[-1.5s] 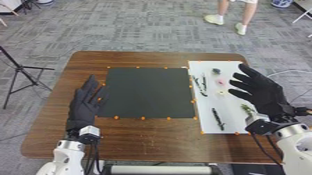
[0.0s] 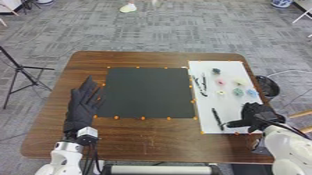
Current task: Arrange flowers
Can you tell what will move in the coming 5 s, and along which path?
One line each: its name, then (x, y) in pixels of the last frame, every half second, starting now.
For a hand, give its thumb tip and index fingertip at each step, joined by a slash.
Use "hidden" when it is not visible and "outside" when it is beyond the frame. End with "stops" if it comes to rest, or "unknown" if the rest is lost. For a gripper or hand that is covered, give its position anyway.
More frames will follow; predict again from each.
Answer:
left hand: (74, 89)/(90, 76) (74, 89)/(90, 76) (73, 89)/(90, 76) (72, 89)/(89, 75) (72, 89)/(89, 75) (71, 88)/(88, 75) (70, 86)/(87, 72) (68, 82)/(86, 68) (73, 70)/(89, 57) (77, 55)/(95, 38) (80, 40)/(101, 19)
right hand: (227, 125)/(243, 108) (220, 123)/(234, 106) (214, 121)/(225, 105) (211, 123)/(218, 108) (208, 123)/(211, 109) (203, 116)/(205, 105) (195, 98)/(197, 89) (175, 95)/(176, 86) (152, 92)/(153, 82) (138, 92)/(139, 81) (125, 92)/(125, 81)

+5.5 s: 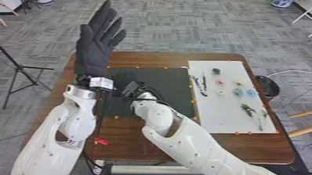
left hand: (84, 25)/(107, 0) (92, 26)/(115, 2) (99, 26)/(122, 3) (105, 27)/(128, 4) (105, 28)/(128, 4) (105, 28)/(129, 5) (105, 29)/(129, 5) (106, 29)/(129, 5) (105, 28)/(128, 5) stops
right hand: (111, 92)/(112, 81) (111, 96)/(111, 85) (111, 100)/(111, 88) (112, 103)/(111, 92) (112, 104)/(111, 93) (112, 106)/(111, 95) (112, 108)/(111, 97) (112, 109)/(112, 98) (113, 109)/(112, 98) (113, 109)/(113, 99) (115, 112)/(114, 101)

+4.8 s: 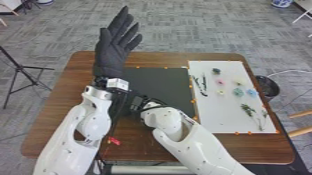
left hand: (103, 29)/(126, 6) (103, 30)/(126, 8) (102, 31)/(125, 9) (102, 32)/(125, 10) (102, 32)/(125, 11) (102, 35)/(124, 15) (98, 52)/(118, 34) (94, 68)/(112, 53) (85, 80)/(100, 67) (72, 83)/(87, 71) (67, 84)/(82, 72)
right hand: (114, 110)/(114, 99) (115, 114)/(115, 103) (117, 118)/(117, 105) (120, 117)/(119, 105) (122, 117)/(121, 104) (128, 113)/(131, 100) (178, 99)/(190, 88) (227, 86)/(249, 75) (259, 93)/(285, 83) (254, 111)/(275, 102) (250, 115)/(268, 106)

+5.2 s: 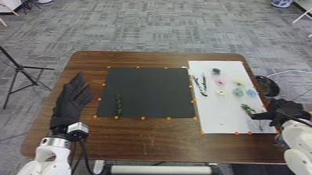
branched sprig with yellow-green buds: (254, 115) (251, 114) (235, 103) (191, 78) (163, 82) (152, 94) (144, 103) stops
left hand: (66, 85)/(81, 72) (63, 84)/(78, 72) (58, 83)/(73, 70) (58, 81)/(72, 69) (63, 79)/(77, 66) (73, 85)/(86, 73) (81, 89)/(94, 79) (81, 90)/(94, 78) (73, 93)/(87, 82) stops
right hand: (251, 117)/(268, 107) (250, 117)/(260, 108) (234, 104)/(238, 97) (192, 78)/(195, 69) (159, 85)/(163, 76) (150, 95)/(153, 87) (144, 103)/(146, 95) (148, 103)/(148, 92) (155, 102)/(149, 91) (190, 97)/(195, 89) (202, 94)/(217, 83)

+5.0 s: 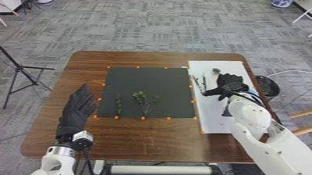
V-shaped dark green sprig: (201, 85) (201, 85) (201, 85) (200, 84) (191, 96) (176, 102) (167, 103) stops
right hand: (202, 94)/(217, 83) (195, 94)/(207, 84) (198, 91)/(204, 82) (200, 92)/(201, 83) (191, 103)/(192, 94) (176, 110)/(176, 99) (168, 111)/(168, 100) (167, 110)/(169, 99) (162, 105)/(171, 94) (189, 83)/(199, 70) (213, 89)/(223, 74)

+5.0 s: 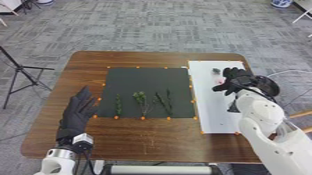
white flower: (220, 92) hidden hidden (148, 76) (141, 82) (129, 92) (117, 102) (112, 105) stops
left hand: (73, 97)/(87, 86) (73, 97)/(86, 86) (73, 96)/(86, 84) (67, 71)/(84, 58) (66, 56)/(86, 42) (70, 48)/(90, 33) (73, 39)/(94, 23) (69, 41)/(89, 23) (75, 73)/(91, 58) (78, 83)/(94, 69) (79, 87)/(95, 73)
right hand: (213, 89)/(223, 74) (214, 98)/(220, 87) (217, 89)/(219, 80) (167, 84)/(167, 74) (138, 85)/(137, 74) (125, 91)/(123, 78) (111, 97)/(109, 82) (118, 88)/(117, 71) (189, 70)/(195, 53) (218, 88)/(226, 75) (230, 96)/(239, 85)

